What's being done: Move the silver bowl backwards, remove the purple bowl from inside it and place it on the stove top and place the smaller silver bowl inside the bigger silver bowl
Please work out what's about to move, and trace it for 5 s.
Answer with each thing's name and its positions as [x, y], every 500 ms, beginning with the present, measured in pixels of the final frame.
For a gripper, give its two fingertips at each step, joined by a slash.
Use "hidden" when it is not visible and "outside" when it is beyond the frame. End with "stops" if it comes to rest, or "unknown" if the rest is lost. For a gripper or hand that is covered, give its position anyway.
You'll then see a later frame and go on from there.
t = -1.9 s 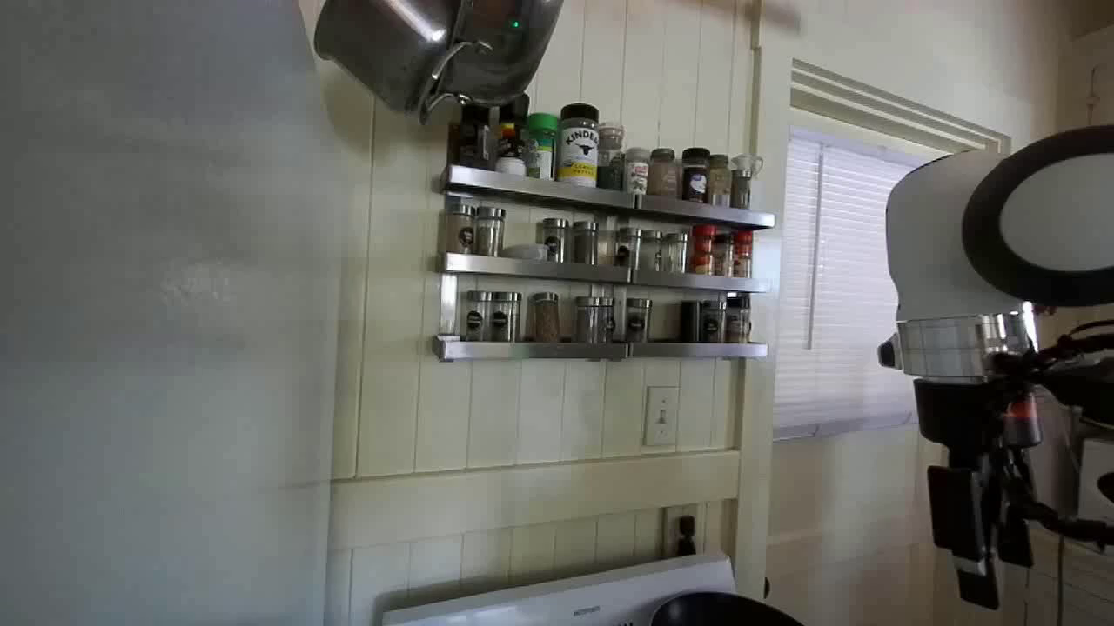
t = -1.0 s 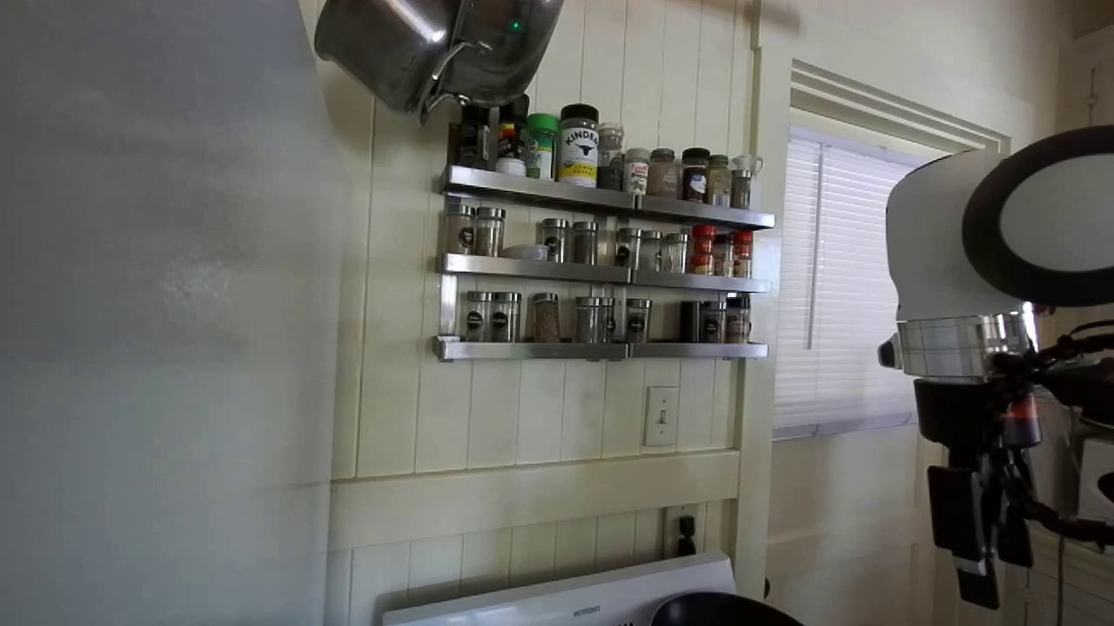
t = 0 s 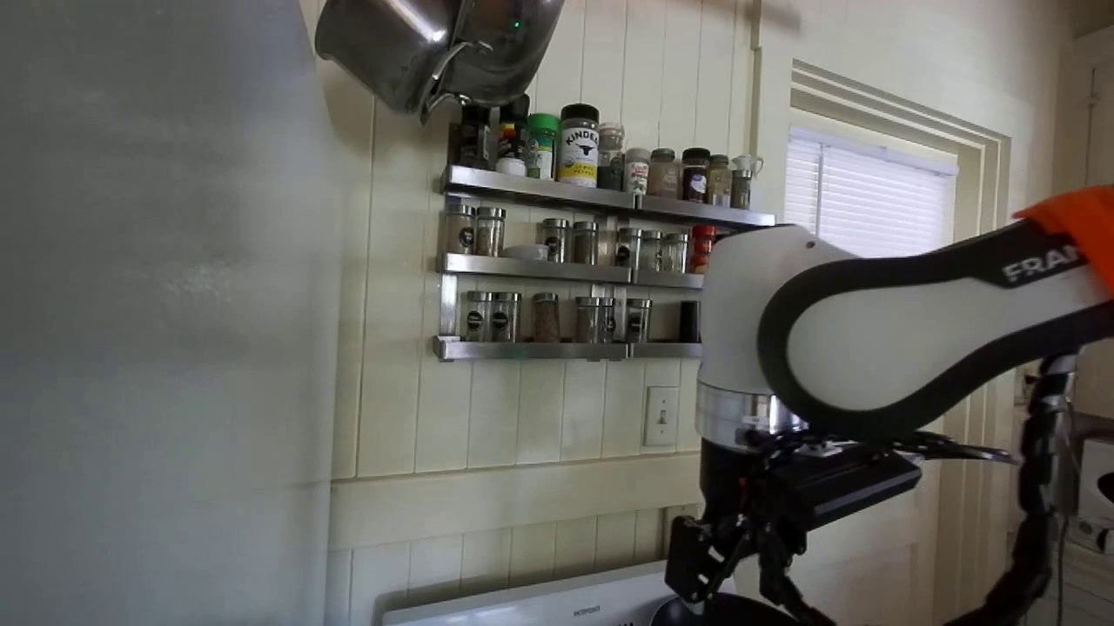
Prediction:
gripper: [768, 597]/outside [722, 619]/outside outside outside outside outside outside outside outside outside outside

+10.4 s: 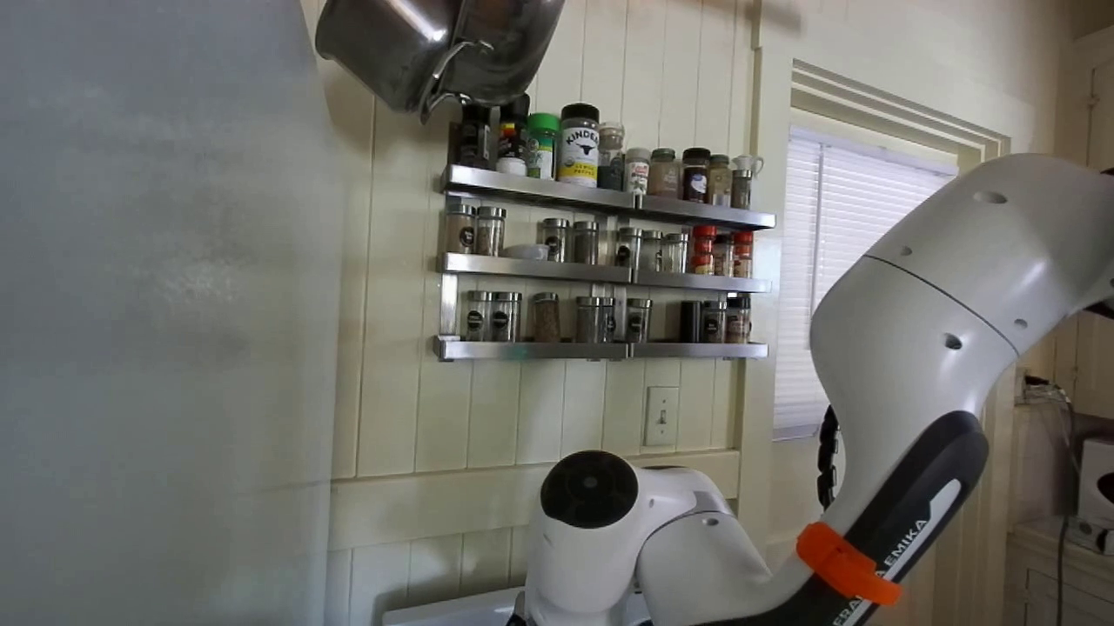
gripper: outside outside outside/[541, 612] outside outside outside outside outside outside outside outside

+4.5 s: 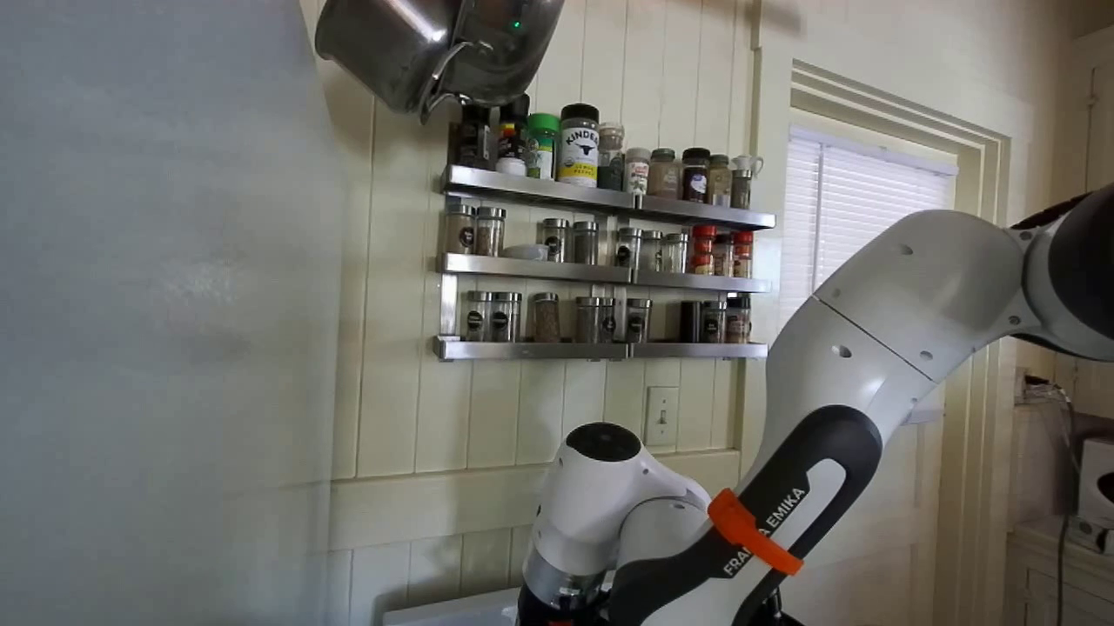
gripper: outside outside [561, 620]/[559, 622] outside outside outside outside outside outside outside outside

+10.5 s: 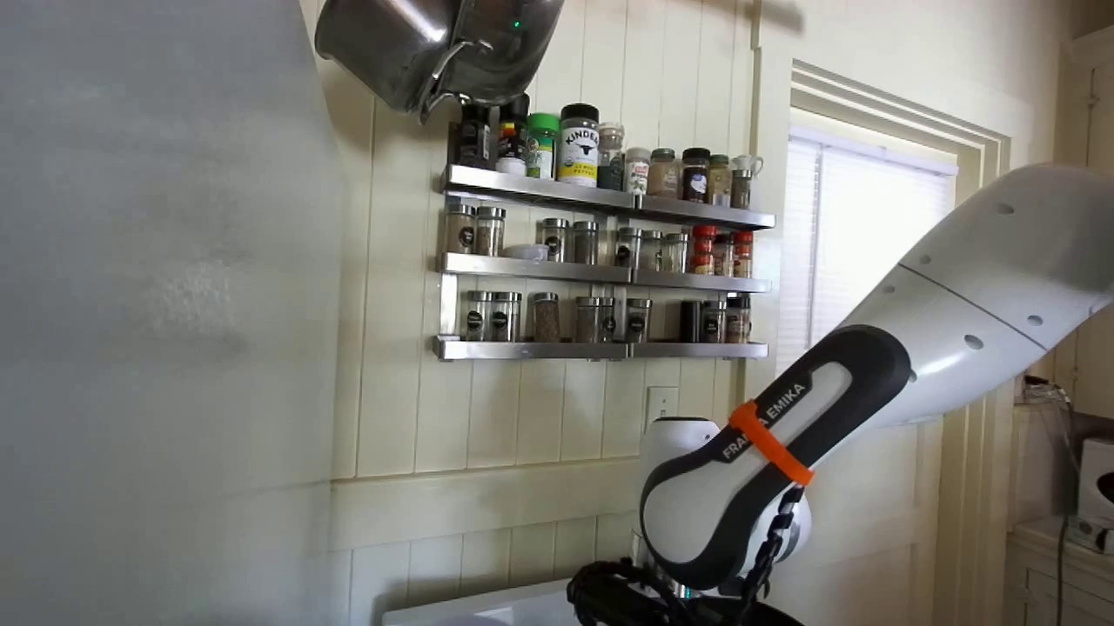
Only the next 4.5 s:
small silver bowl: hidden hidden [602, 619] [554, 622] hidden hidden hidden hidden hidden hidden

